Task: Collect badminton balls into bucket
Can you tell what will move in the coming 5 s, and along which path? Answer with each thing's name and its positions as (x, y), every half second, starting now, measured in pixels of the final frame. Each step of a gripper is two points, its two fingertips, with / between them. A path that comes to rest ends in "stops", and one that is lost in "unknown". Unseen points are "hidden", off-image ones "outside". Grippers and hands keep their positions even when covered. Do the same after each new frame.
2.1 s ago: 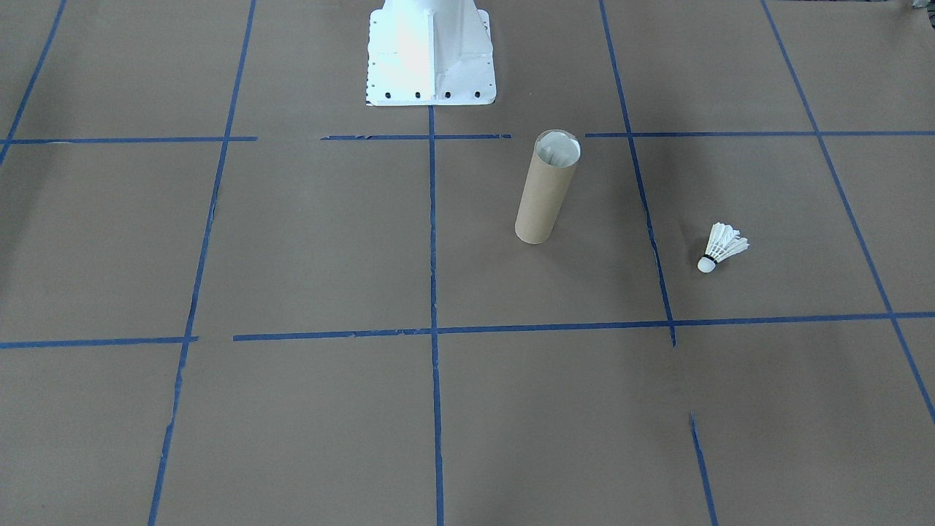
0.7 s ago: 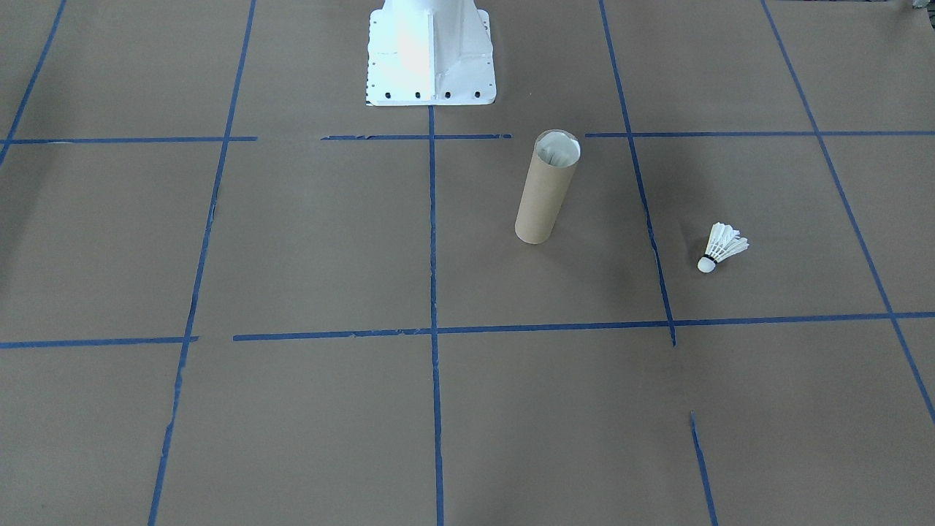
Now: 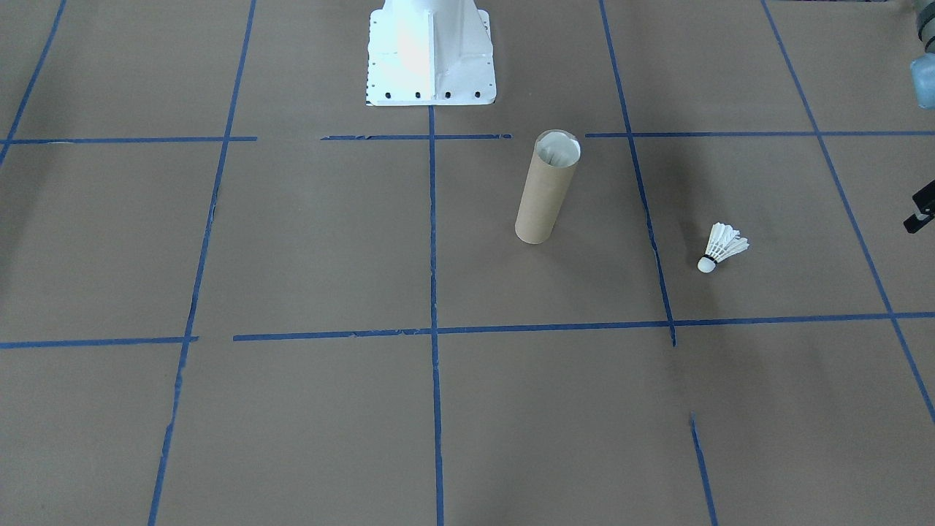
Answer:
white shuttlecock: (722, 245) (722, 245) (722, 245) (722, 245) (722, 245) (722, 245) (721, 246) (710, 230) (695, 204) (678, 178) (653, 154)
black robot gripper: (906, 224)/(912, 231) (862, 222)/(869, 229) (819, 221)/(825, 227) (775, 219)/(782, 225) (738, 237)/(745, 243) (729, 243)/(735, 249) (723, 242)/(729, 247) (708, 224)/(714, 229) (689, 197)/(695, 202) (668, 171)/(674, 175) (640, 147)/(647, 150)

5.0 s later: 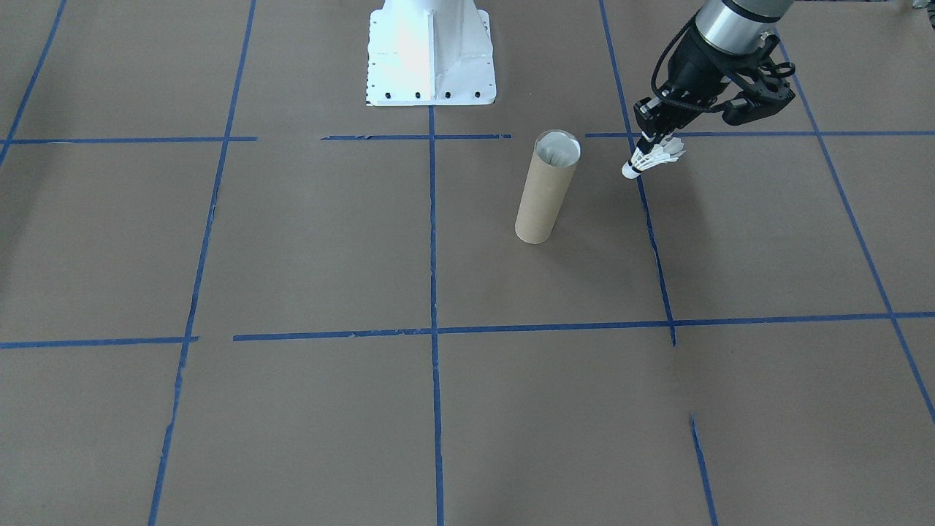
white shuttlecock: (653, 155) (642, 121) (626, 104) (602, 120) (577, 137) (562, 148) stops
black robot gripper: (640, 148)/(647, 150) (623, 117)/(631, 120) (605, 102)/(612, 105) (583, 119)/(591, 122) (560, 136)/(569, 139) (550, 151)/(559, 152) (586, 165)/(609, 164) (668, 180)/(722, 177) (749, 195)/(834, 191) outside outside

